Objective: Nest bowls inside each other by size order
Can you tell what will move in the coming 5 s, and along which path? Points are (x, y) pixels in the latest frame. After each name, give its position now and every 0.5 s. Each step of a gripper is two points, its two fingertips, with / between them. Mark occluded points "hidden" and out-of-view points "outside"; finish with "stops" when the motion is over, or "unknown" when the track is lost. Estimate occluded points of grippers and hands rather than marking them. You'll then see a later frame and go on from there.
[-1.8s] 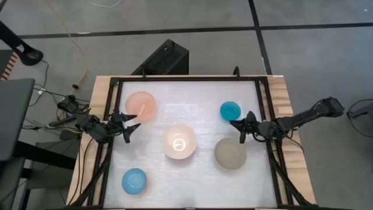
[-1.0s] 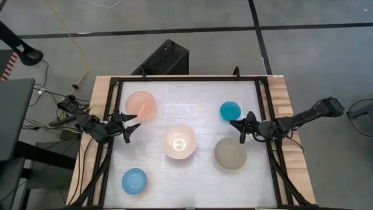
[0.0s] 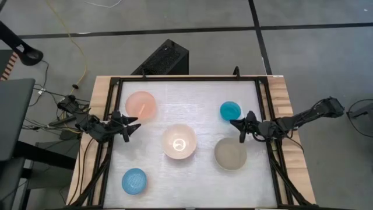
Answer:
robot's left gripper: (138, 118)/(141, 124) (139, 119)/(141, 123) (139, 117)/(140, 122) (138, 111)/(140, 117) (138, 108)/(143, 115) (137, 109)/(143, 116) (133, 106)/(140, 111) (134, 107)/(140, 113) stops
robot's right gripper: (229, 122)/(229, 122) (229, 121)/(229, 121) (228, 118)/(228, 117) (223, 113)/(224, 111) (200, 106)/(202, 102) (174, 100)/(181, 94) (152, 101)/(159, 96) (149, 100)/(157, 96) (152, 103)/(159, 100) (154, 102)/(157, 101) (156, 98)/(157, 98)

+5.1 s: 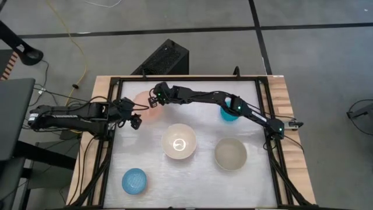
translucent pink bowl: (148, 106) (153, 91) (164, 98) (175, 110) (179, 130) (177, 140) stops
robot's left gripper: (134, 110)/(140, 115) (134, 109)/(140, 115) (133, 100)/(139, 105) (130, 100)/(134, 107) (134, 105)/(136, 113) (136, 109)/(136, 118) stops
robot's right gripper: (157, 96)/(158, 96) (165, 83)/(165, 83) (174, 78)/(174, 78) (183, 98)/(183, 98) (188, 115)/(188, 115) (184, 125)/(184, 125) (183, 128)/(183, 128) (184, 127)/(184, 127) (185, 129)/(185, 129) (185, 130)/(185, 130) (184, 131)/(188, 127)

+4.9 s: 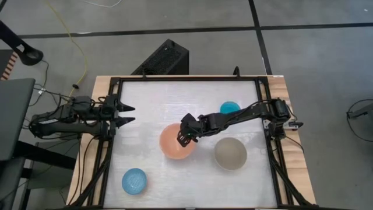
robot's left gripper: (136, 109)/(136, 118) (136, 109)/(136, 118) (136, 109)/(136, 118) (136, 109)/(136, 118) (136, 109)/(136, 118) (136, 109)/(136, 118) (142, 110)/(143, 119) (136, 103)/(137, 112) (140, 105)/(142, 112) (145, 111)/(145, 118) (146, 113)/(146, 121)
robot's right gripper: (183, 131)/(187, 128) (184, 129)/(189, 124) (188, 136)/(190, 134) (192, 137)/(192, 137) (193, 137)/(193, 137) (197, 136)/(197, 136) (221, 135)/(221, 135) (241, 141)/(241, 141) (244, 135)/(244, 135) (241, 136)/(246, 133) (238, 141)/(242, 139)

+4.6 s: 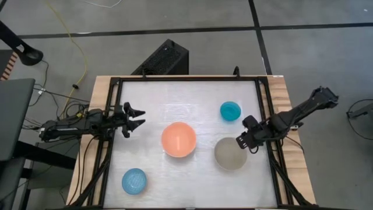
gray bowl: (230, 154) (230, 154) (230, 153) (228, 151) (221, 145) (196, 137) (179, 135) (174, 138) (177, 138) stops
robot's left gripper: (145, 113)/(146, 120) (146, 113)/(146, 121) (146, 114)/(146, 122) (146, 115)/(146, 121) (147, 118)/(146, 125) (147, 119)/(146, 127) stops
robot's right gripper: (240, 138)/(245, 135) (237, 142)/(241, 139) (238, 145)/(241, 142) (239, 143)/(239, 143) (231, 136)/(231, 136) (208, 123)/(208, 123) (185, 124)/(185, 124) (183, 128)/(183, 128) (187, 128)/(187, 128) stops

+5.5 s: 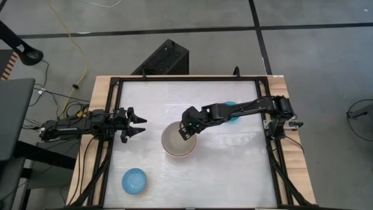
robot's left gripper: (147, 122)/(146, 129) (147, 121)/(146, 129) (147, 120)/(146, 128) (147, 120)/(146, 128) (147, 120)/(146, 128) (147, 121)/(146, 128) (147, 120)/(146, 127) (147, 122)/(146, 130) (147, 129)/(144, 137) (145, 137)/(141, 145) (144, 139)/(140, 146)
robot's right gripper: (186, 130)/(190, 127) (188, 128)/(191, 125) (187, 131)/(187, 131) (188, 129)/(188, 129) (189, 129)/(189, 129) (196, 114)/(196, 114) (215, 105)/(215, 105) (177, 132)/(177, 132) (152, 165)/(152, 165) (145, 178)/(145, 178) (153, 178)/(153, 177)

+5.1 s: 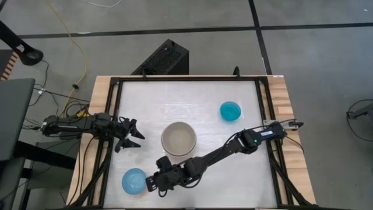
light blue patterned bowl: (134, 181) (134, 181) (134, 181) (134, 181) (136, 181) (139, 181) (138, 178) (144, 170) (154, 157) (164, 144) (171, 138)
robot's right gripper: (151, 179)/(152, 178) (148, 178)/(153, 176) (145, 178)/(149, 176) (144, 177)/(149, 175) (144, 178)/(149, 176) (146, 177)/(147, 176) (146, 173)/(146, 173) (142, 172)/(142, 172) (145, 160)/(145, 160) (167, 137)/(167, 137) (181, 130)/(181, 130)

